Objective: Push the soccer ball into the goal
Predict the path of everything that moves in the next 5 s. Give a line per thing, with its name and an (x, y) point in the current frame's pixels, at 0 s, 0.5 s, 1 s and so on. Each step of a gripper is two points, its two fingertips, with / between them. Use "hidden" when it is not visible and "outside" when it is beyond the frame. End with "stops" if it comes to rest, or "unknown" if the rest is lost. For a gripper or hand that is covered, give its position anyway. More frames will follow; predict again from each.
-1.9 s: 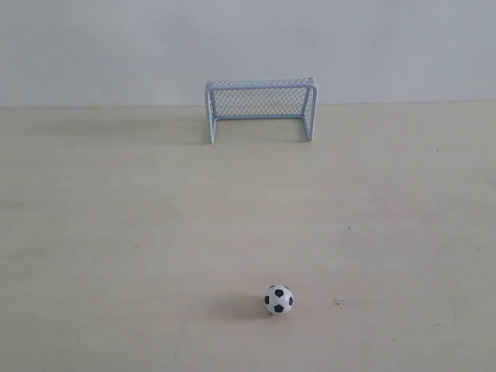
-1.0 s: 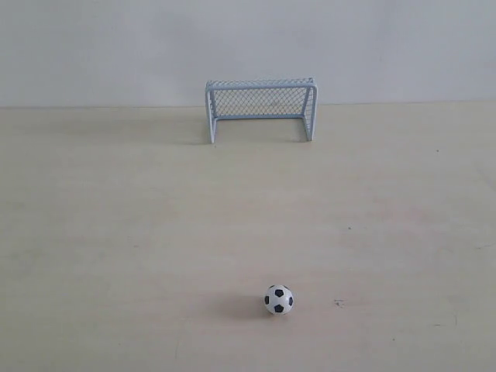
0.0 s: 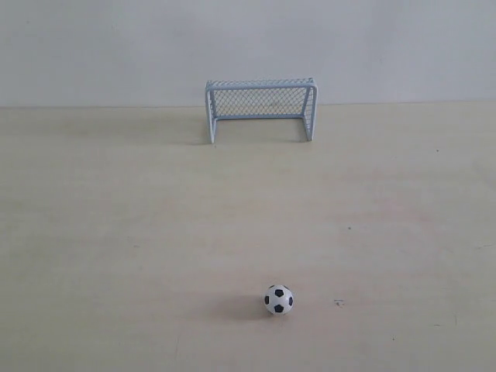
small black and white soccer ball: (279, 300) (279, 300) (279, 300) (279, 300) (279, 300) (279, 300) (279, 300) hidden hidden (248, 151) (219, 215)
black robot gripper: outside outside outside (390, 131)/(400, 145) (348, 203)/(354, 215) (307, 275)/(308, 285) (285, 312)/(285, 322) (279, 322)/(279, 331) (281, 323)/(281, 332) (306, 236)/(306, 244) (299, 243)/(299, 251)

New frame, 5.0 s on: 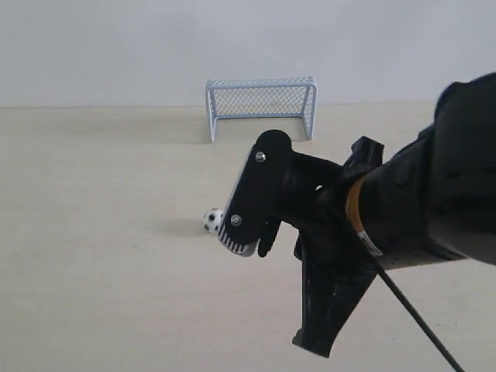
black robot gripper: (297, 247)/(297, 256) (310, 267)/(305, 277) (314, 277)/(307, 288) (304, 265)/(296, 276) (359, 180)/(356, 194) outside outside outside outside outside outside

